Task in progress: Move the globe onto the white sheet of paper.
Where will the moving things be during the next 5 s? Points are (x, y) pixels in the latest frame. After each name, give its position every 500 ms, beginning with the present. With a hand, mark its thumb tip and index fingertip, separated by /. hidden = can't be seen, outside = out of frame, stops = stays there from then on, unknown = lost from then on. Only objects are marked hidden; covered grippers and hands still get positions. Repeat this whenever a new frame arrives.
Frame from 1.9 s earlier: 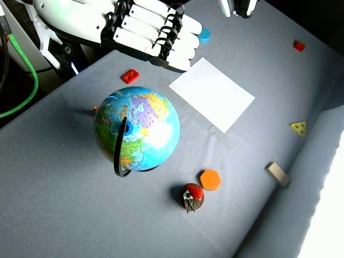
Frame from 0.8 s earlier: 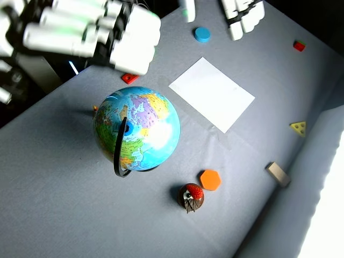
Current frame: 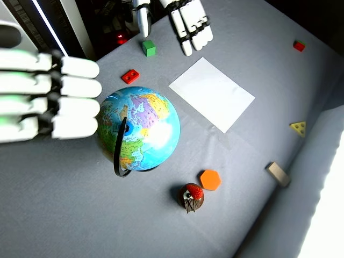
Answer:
blue globe on black stand: (137, 130) (137, 130) (137, 130) (137, 130) (138, 129) (139, 128) (143, 126) (157, 120) (176, 111) (193, 98) (206, 85)
left white robot hand: (19, 37)/(98, 69) (0, 91)/(54, 116) (6, 138)/(73, 150) (30, 159)/(86, 161) (52, 154)/(104, 157) (74, 150)/(122, 154) (91, 146)/(135, 150) (102, 140)/(146, 144) (118, 131)/(160, 135) (132, 120)/(174, 123) (146, 109)/(185, 110)
right white robot hand: (145, 36)/(189, 55) (141, 44)/(184, 59) (142, 53)/(180, 70) (145, 54)/(182, 73) (144, 55)/(179, 75) (142, 55)/(177, 78) (143, 56)/(177, 80) (150, 58)/(184, 81) (154, 59)/(187, 80) stops

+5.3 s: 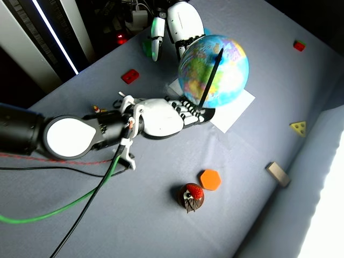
blue globe on black stand: (212, 77) (224, 65) (223, 67) (223, 68) (224, 69) (223, 69) (223, 69) (223, 69) (223, 69) (225, 72) (226, 74)
left white robot hand: (155, 103)/(191, 103) (169, 92)/(202, 92) (168, 94)/(201, 95) (169, 93)/(203, 96) (165, 91)/(201, 97) (146, 83)/(189, 101) (135, 77)/(174, 112) (136, 70)/(162, 108) (138, 63)/(150, 104) (137, 67)/(146, 95) (125, 69)/(146, 93)
right white robot hand: (155, 61)/(188, 80) (161, 61)/(193, 81) (164, 60)/(197, 78) (164, 60)/(196, 78) (164, 59)/(196, 77) (163, 58)/(195, 75) (161, 57)/(191, 72) (155, 53)/(181, 68) (149, 50)/(170, 65) (154, 47)/(171, 57) (155, 43)/(173, 51)

